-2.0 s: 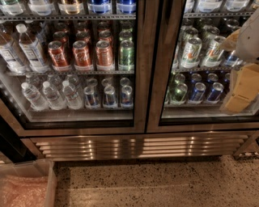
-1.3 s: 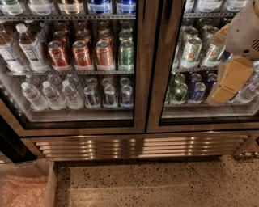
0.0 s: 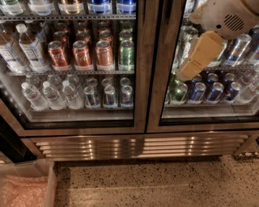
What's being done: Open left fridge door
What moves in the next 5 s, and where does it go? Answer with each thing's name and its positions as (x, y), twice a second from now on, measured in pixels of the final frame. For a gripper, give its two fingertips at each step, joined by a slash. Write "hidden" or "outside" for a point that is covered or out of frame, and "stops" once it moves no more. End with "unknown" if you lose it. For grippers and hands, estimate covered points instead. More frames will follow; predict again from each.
robot gripper with yellow fingers: (179, 78)/(190, 18) (172, 75)/(187, 18) (162, 70)/(182, 14) (149, 72)/(167, 17) (136, 73)/(153, 21) (137, 66)/(156, 14) (137, 61)/(157, 10) (136, 59)/(156, 9) (135, 61)/(155, 11) (133, 61)/(154, 12) (133, 59)/(154, 12)

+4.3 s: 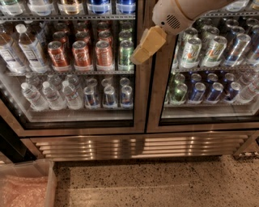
robot gripper with yellow fingers: (134, 61)/(154, 11) (133, 60)/(154, 12) (134, 51)/(153, 15) (137, 39)/(150, 22) (140, 36)/(149, 25) (141, 35)/(149, 24) (142, 33)/(150, 23) (143, 32)/(151, 21) (144, 30)/(151, 20) (144, 28)/(152, 19) (144, 28)/(152, 19)

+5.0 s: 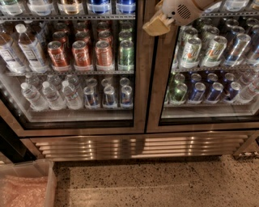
robot gripper with yellow fingers: (144, 28)/(152, 19) (144, 28)/(152, 19) (144, 28)/(152, 19) (145, 28)/(152, 18) (145, 27)/(152, 18) (144, 29)/(148, 21) (142, 28)/(146, 21) (143, 30)/(146, 22) stops

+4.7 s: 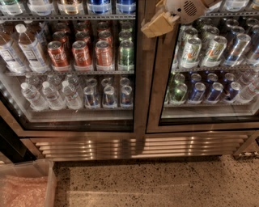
glass fridge door with steel frame: (74, 68) (74, 68) (75, 68) (75, 69) (75, 69) (75, 70) (75, 70) (75, 72) (75, 73) (75, 74) (74, 79)
robot gripper with yellow fingers: (143, 30)/(145, 23) (143, 30)/(145, 23) (143, 31)/(145, 24) (143, 33)/(145, 25) (143, 34)/(145, 26) (142, 35)/(144, 27) (142, 35)/(144, 27) (143, 52)/(149, 32) (147, 62)/(154, 34) (153, 72)/(154, 42) (193, 88)/(194, 48)

